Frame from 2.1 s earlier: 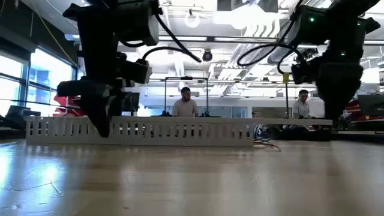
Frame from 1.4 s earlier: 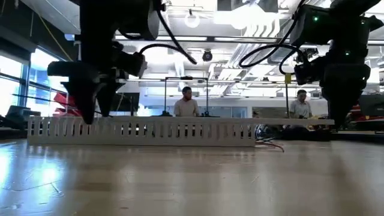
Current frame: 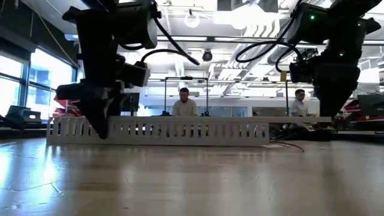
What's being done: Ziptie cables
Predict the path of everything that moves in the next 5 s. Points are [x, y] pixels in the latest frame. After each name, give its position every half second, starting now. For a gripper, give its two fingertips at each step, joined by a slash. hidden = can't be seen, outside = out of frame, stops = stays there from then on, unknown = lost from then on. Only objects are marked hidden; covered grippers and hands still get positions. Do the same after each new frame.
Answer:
grey slotted cable duct: [158, 131] [159, 132] [160, 132] [161, 132] [167, 131] [174, 131] [175, 131] [177, 132] [179, 132] [182, 132] [177, 131]
long flat grey duct cover: [221, 119] [222, 120] [224, 120] [225, 121] [218, 120] [211, 119] [212, 119] [213, 120] [213, 120] [210, 120] [198, 119]
bundle of thin coloured wires: [188, 136] [189, 136] [190, 137] [191, 137] [197, 136] [204, 136] [205, 136] [207, 136] [209, 137] [213, 137] [209, 136]
left gripper: [104, 139]/[112, 133] [95, 141]/[106, 134] [87, 143]/[99, 135] [79, 145]/[93, 136] [86, 145]/[98, 137] [93, 145]/[103, 139] [84, 144]/[97, 137] [75, 143]/[91, 135] [69, 142]/[87, 133] [74, 143]/[90, 135] [74, 142]/[87, 136]
right gripper: [326, 128]/[322, 127] [329, 128]/[325, 127] [333, 128]/[328, 127] [336, 128]/[332, 127] [326, 128]/[322, 127] [317, 128]/[313, 127] [320, 128]/[316, 127] [324, 128]/[319, 127] [325, 129]/[321, 127] [316, 129]/[312, 128] [308, 132]/[303, 130]

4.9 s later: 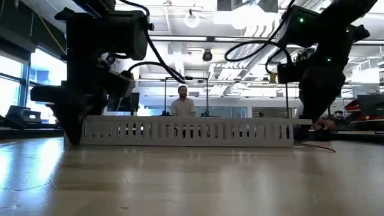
grey slotted cable duct: [179, 132] [172, 127] [172, 130] [172, 131] [172, 132] [168, 132] [157, 132] [148, 131] [153, 131] [158, 131] [163, 130]
long flat grey duct cover: [199, 120] [192, 115] [192, 118] [192, 120] [192, 120] [189, 120] [177, 120] [167, 120] [171, 120] [176, 120] [177, 119]
bundle of thin coloured wires: [211, 137] [202, 133] [202, 135] [202, 136] [202, 136] [199, 137] [188, 136] [178, 136] [183, 136] [188, 136] [193, 134]
left gripper: [75, 145]/[88, 138] [70, 133]/[83, 127] [70, 134]/[85, 127] [65, 136]/[82, 127] [62, 140]/[79, 130] [67, 141]/[81, 134] [57, 138]/[72, 132] [40, 138]/[60, 128] [37, 143]/[50, 136] [44, 145]/[51, 140] [50, 145]/[56, 140]
right gripper: [305, 131]/[301, 130] [319, 136]/[314, 134] [319, 136]/[315, 134] [319, 136]/[315, 134] [316, 136]/[312, 134] [307, 134]/[303, 132] [298, 133]/[295, 131] [300, 136]/[296, 134] [298, 136]/[294, 134] [286, 136]/[282, 134] [279, 132]/[275, 130]

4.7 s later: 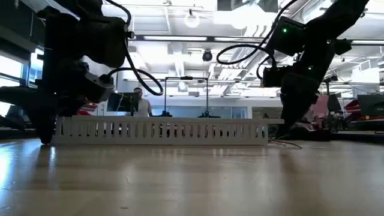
grey slotted cable duct: [160, 131] [166, 129] [176, 130] [186, 131] [186, 131] [185, 131] [184, 132] [180, 132] [176, 131] [173, 131] [178, 131]
long flat grey duct cover: [178, 120] [176, 118] [184, 119] [193, 120] [193, 120] [192, 120] [192, 120] [188, 120] [184, 120] [181, 120] [186, 120]
bundle of thin coloured wires: [190, 136] [196, 133] [206, 134] [216, 136] [216, 136] [216, 136] [215, 137] [211, 136] [208, 136] [205, 136] [209, 136]
left gripper: [46, 145]/[52, 140] [53, 145]/[59, 140] [64, 145]/[70, 141] [73, 144]/[79, 141] [71, 141]/[79, 136] [62, 134]/[79, 124] [68, 130]/[80, 124] [66, 130]/[76, 125] [63, 132]/[74, 128] [61, 133]/[71, 128] [68, 133]/[76, 128]
right gripper: [279, 136]/[275, 134] [279, 130]/[275, 128] [288, 128]/[285, 126] [298, 127]/[295, 125] [298, 127]/[295, 125] [299, 127]/[296, 125] [299, 127]/[296, 125] [297, 127]/[294, 125] [294, 128]/[290, 126] [291, 128]/[287, 126] [297, 126]/[293, 125]

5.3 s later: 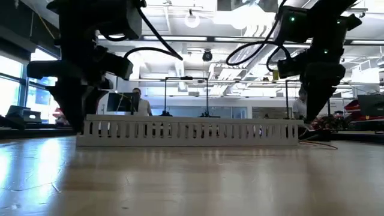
grey slotted cable duct: [187, 131] [196, 132] [197, 131] [189, 131] [186, 131] [194, 131] [193, 131] [196, 131] [198, 131] [194, 131] [181, 131]
long flat grey duct cover: [195, 120] [202, 120] [203, 119] [195, 120] [190, 120] [197, 120] [197, 120] [199, 120] [201, 120] [197, 120] [184, 120]
bundle of thin coloured wires: [217, 136] [226, 137] [227, 136] [220, 136] [217, 136] [224, 136] [223, 136] [226, 136] [228, 136] [223, 136] [209, 136]
left gripper: [79, 132]/[86, 128] [88, 133]/[95, 129] [89, 131]/[97, 128] [75, 132]/[86, 127] [78, 133]/[86, 128] [88, 131]/[95, 127] [76, 132]/[86, 130] [85, 110]/[92, 107] [94, 87]/[99, 85] [101, 69]/[105, 65] [106, 58]/[112, 51]
right gripper: [309, 124]/[305, 122] [305, 124]/[302, 122] [309, 123]/[305, 122] [309, 125]/[305, 123] [296, 125]/[292, 123] [307, 125]/[304, 124] [305, 123]/[301, 121] [284, 116]/[277, 113] [264, 108]/[253, 106] [237, 103]/[225, 100] [198, 100]/[191, 95]

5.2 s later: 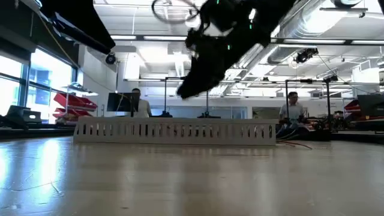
left gripper: [108, 54]/[115, 45] [128, 35]/[135, 26] [125, 53]/[128, 48] [110, 65]/[112, 61] [105, 61]/[106, 56] [99, 54]/[100, 49] stops
right gripper: [182, 99]/[177, 93] [254, 58]/[259, 44] [281, 61]/[287, 47] [290, 50]/[295, 40] [291, 58]/[296, 49] [292, 57]/[297, 48] [296, 61]/[299, 54] [305, 60]/[306, 57] stops

